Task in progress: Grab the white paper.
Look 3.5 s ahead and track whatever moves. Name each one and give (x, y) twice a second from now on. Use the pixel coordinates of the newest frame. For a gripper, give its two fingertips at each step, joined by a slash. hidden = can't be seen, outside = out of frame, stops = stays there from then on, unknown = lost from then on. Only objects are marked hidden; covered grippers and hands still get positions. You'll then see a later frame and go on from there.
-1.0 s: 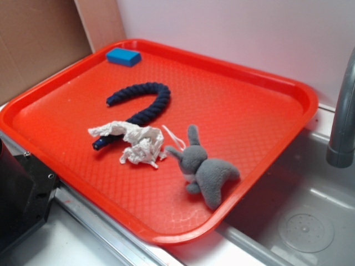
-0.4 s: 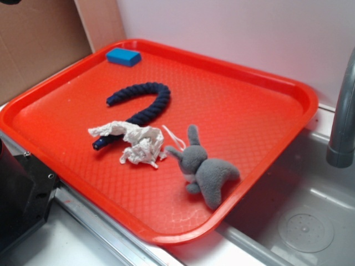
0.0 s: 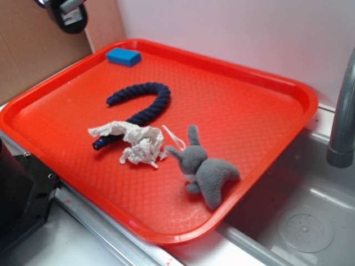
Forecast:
crumpled white paper: (135, 141) (135, 141) (135, 141) (135, 141) (136, 142) (138, 140) (128, 103) (115, 59)
black robot gripper: (76, 31)/(92, 0) (95, 74)/(110, 37) (115, 117)/(135, 82) (129, 156)/(150, 120) (134, 166)/(155, 134) (139, 160)/(156, 136) (137, 116)/(139, 101) (133, 63)/(119, 57)

